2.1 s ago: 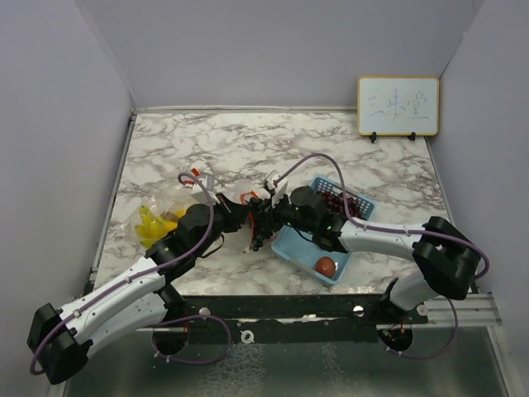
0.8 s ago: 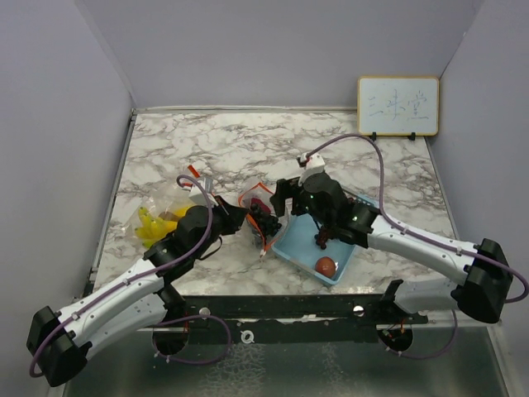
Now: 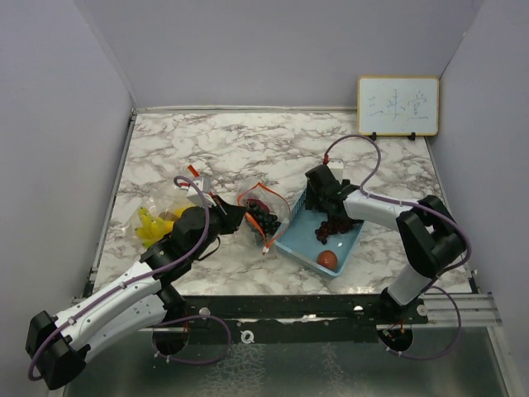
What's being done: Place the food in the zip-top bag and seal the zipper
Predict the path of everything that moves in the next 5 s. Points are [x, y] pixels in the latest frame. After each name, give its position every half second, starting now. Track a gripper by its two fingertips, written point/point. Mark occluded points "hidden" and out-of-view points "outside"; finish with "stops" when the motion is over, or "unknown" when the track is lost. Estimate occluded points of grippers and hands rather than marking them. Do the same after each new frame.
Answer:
large red grape bunch: hidden [303, 187] [292, 192] [271, 202] [268, 208] [266, 214] [267, 216] [267, 216] [265, 220] stops
small red grape bunch: [332, 228] [332, 226] [332, 225] [332, 225] [332, 225] [332, 225] [332, 227] [341, 228] [286, 205] [275, 205] [268, 207]
robot's right gripper: [314, 202]/[336, 204] [323, 199]/[326, 199] [289, 198]/[290, 197] [270, 206]/[271, 205] [278, 199]/[289, 196] [307, 207]/[336, 209] [324, 216]/[353, 224] [337, 217]/[342, 218] [287, 203]/[289, 202] [258, 198]/[260, 196] [265, 212]/[267, 211]

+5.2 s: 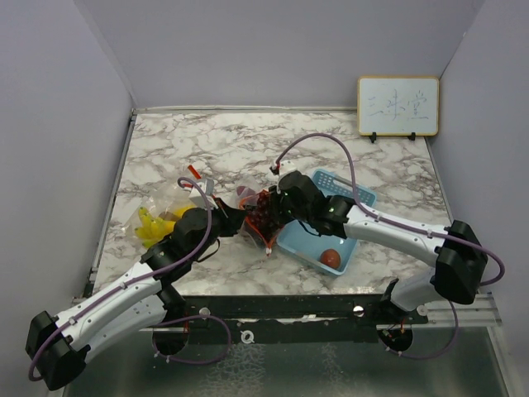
round reddish-brown fruit: [330, 259] [331, 259] [331, 259] [331, 260] [333, 263] [335, 266] [339, 268] [327, 253] [291, 226] [260, 215] [259, 214]
light blue plastic basket: [326, 222] [327, 222] [327, 222] [327, 222] [328, 226] [329, 229] [333, 232] stops
robot's right gripper: [270, 210]/[274, 208] [263, 222]/[283, 211] [307, 242]/[332, 238] [318, 251]/[343, 249] [327, 249]/[333, 248] [316, 246]/[344, 243] [320, 267]/[348, 264] [319, 257]/[335, 256] [272, 219]/[286, 215] [245, 209]/[259, 206] [245, 208]/[268, 202]

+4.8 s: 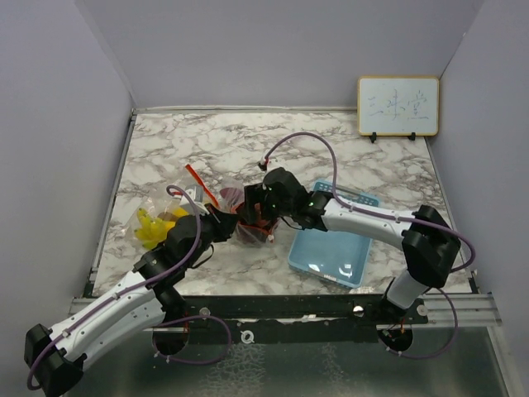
clear zip-top bag with orange zipper: [250, 213] [250, 213] [252, 210] [256, 201] [259, 187] [264, 209] [267, 223] stops
large red grape bunch: [256, 218] [256, 216] [257, 212] [261, 202] [264, 188] [268, 213] [271, 228] stops
small red grape bunch: [260, 213] [260, 210] [260, 205] [260, 193] [265, 177] [269, 205] [271, 223] stops
round reddish-brown fruit: [259, 214] [259, 215] [256, 211] [248, 197] [246, 181] [255, 200] [260, 212] [260, 212] stops
robot's left gripper: [237, 215]/[238, 215] [238, 214]/[238, 214] [237, 214]/[238, 214] [236, 214]/[236, 214] [236, 170]/[237, 170] [244, 206]/[249, 206] [230, 193]/[251, 213] [236, 220]/[250, 234] [240, 225]/[250, 233] stops
robot's right gripper: [243, 212]/[265, 206] [261, 204]/[280, 200] [277, 199]/[290, 199] [282, 198]/[283, 198] [274, 165]/[276, 164] [284, 214]/[286, 214] [279, 194]/[291, 189] [248, 230]/[259, 223] [252, 195]/[254, 195] [255, 185]/[261, 184] [254, 216]/[262, 211]

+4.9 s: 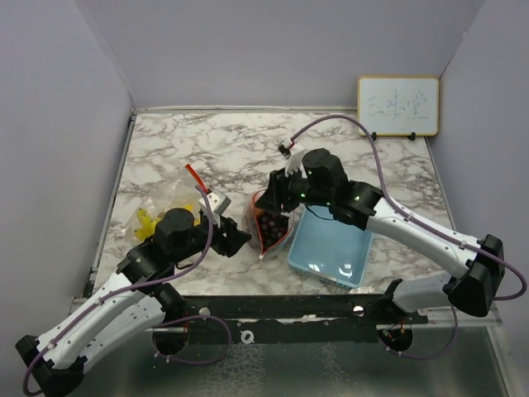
clear zip-top bag with orange zipper: [269, 222] [270, 217] [271, 213] [272, 207] [272, 204] [272, 204] [272, 204] [273, 205] [268, 211] [263, 215] [262, 215]
black grape bunch: hidden hidden hidden hidden [269, 222] [269, 222] [269, 222] [269, 222] [267, 229] [264, 234] [264, 233]
large red grape bunch: [272, 227] [274, 220] [275, 214] [275, 209] [275, 206] [275, 206] [275, 206] [277, 206] [270, 216] [265, 222] [264, 223]
small red grape bunch: [274, 223] [276, 217] [278, 211] [277, 206] [277, 203] [277, 203] [277, 203] [278, 203] [272, 212] [267, 218] [266, 219]
round reddish-brown fruit: [260, 208] [260, 204] [260, 199] [260, 195] [260, 193] [260, 193] [260, 193] [261, 194] [260, 202] [259, 207] hidden
robot's left gripper: [240, 225]/[251, 235] [239, 227]/[250, 237] [241, 219]/[257, 234] [237, 211]/[258, 225] [236, 203]/[256, 219] [242, 200]/[261, 217] [254, 207]/[263, 215] [260, 209]/[260, 209] [250, 205]/[250, 205] [250, 213]/[250, 214] [249, 213]/[249, 213]
robot's right gripper: [256, 204]/[264, 199] [252, 221]/[253, 220] [257, 183]/[258, 183] [260, 179]/[261, 179] [258, 179]/[259, 179] [256, 181]/[257, 181] [256, 181]/[257, 181] [259, 183]/[260, 182] [261, 193]/[265, 175] [246, 206]/[245, 201] [241, 213]/[238, 203]

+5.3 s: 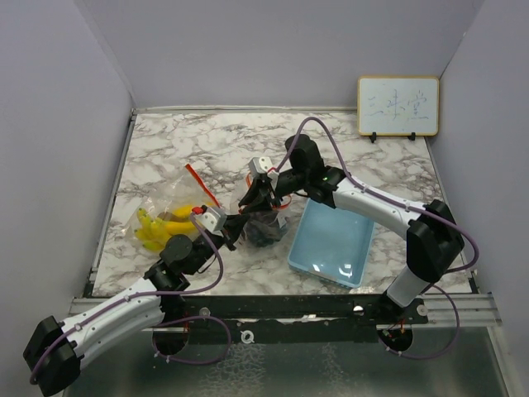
clear zip-top bag with orange zipper: [262, 216] [260, 220] [250, 220] [244, 217] [242, 221] [242, 228] [241, 232] stops
black grape bunch: [263, 233] [256, 232] [252, 231] [245, 229] [242, 231] [239, 237] [237, 241] stops
large red grape bunch: [264, 223] [260, 225] [254, 225] [248, 223] [245, 226] [244, 231] [241, 235] stops
small red grape bunch: [266, 220] [264, 222] [261, 224] [256, 223] [253, 226] [250, 230] [247, 233] stops
round reddish-brown fruit: hidden hidden [254, 208] [247, 206] [244, 206] [245, 210] [246, 216] stops
robot's left gripper: [248, 213]/[248, 213] [236, 212]/[236, 212] [213, 207]/[213, 207] [198, 206]/[198, 206] [187, 196]/[216, 194] [198, 173]/[230, 177] [211, 177]/[243, 184] [215, 178]/[246, 187] stops
robot's right gripper: [240, 213]/[238, 207] [247, 204]/[247, 202] [270, 191]/[270, 189] [283, 181]/[283, 179] [279, 174]/[297, 152] [292, 162]/[317, 151] [300, 163]/[327, 155] [302, 166]/[329, 157] stops

